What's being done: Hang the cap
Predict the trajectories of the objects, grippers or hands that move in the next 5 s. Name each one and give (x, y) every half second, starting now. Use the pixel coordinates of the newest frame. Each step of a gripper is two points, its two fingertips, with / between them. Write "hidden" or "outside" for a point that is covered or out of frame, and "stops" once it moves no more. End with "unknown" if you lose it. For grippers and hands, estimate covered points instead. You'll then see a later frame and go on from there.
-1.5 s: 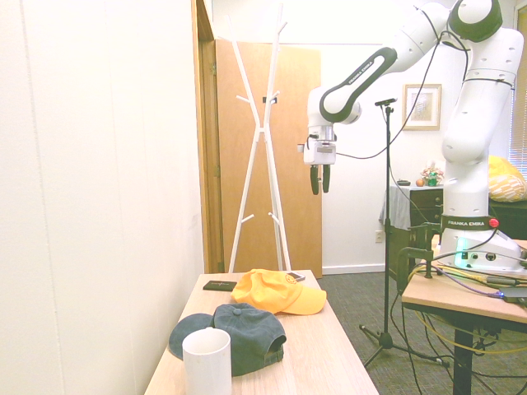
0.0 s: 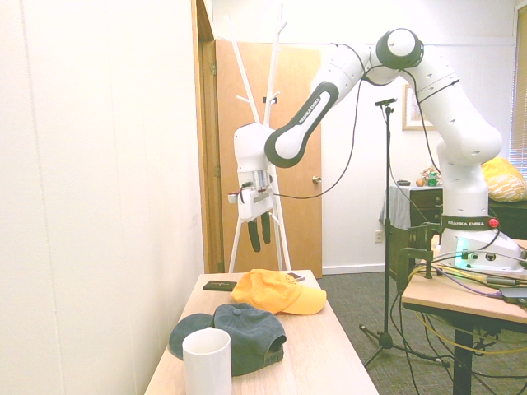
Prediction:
yellow baseball cap: (277, 292) (277, 292) (277, 292) (275, 290) (268, 282) (261, 273) (261, 236) (269, 173) (276, 123) (280, 107) (284, 105)
robot gripper: (257, 251)/(268, 243) (254, 272)/(263, 261) (257, 279)/(264, 268) (255, 274)/(260, 269) (253, 260)/(256, 256) (250, 245)/(253, 242) (253, 209)/(256, 207) (262, 150)/(265, 148) (270, 100)/(272, 98) (275, 84)/(277, 82) (279, 83)/(282, 81)

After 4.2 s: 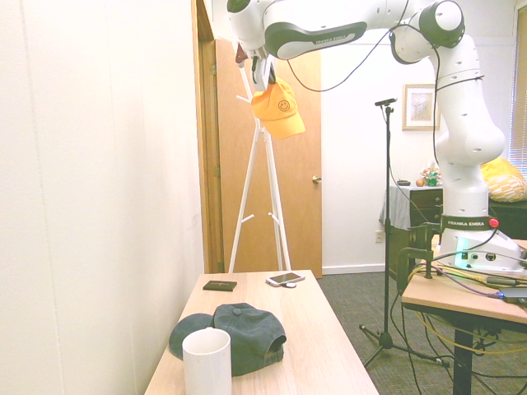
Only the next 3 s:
yellow baseball cap: (278, 108) (282, 106) (284, 109) (282, 119) (278, 121) (276, 124) (274, 127)
robot gripper: (272, 84)/(274, 82) (277, 83)/(279, 82) (279, 88)/(282, 86) (278, 101)/(281, 98) (274, 105)/(280, 98) (266, 112)/(274, 104) (258, 120)/(267, 111)

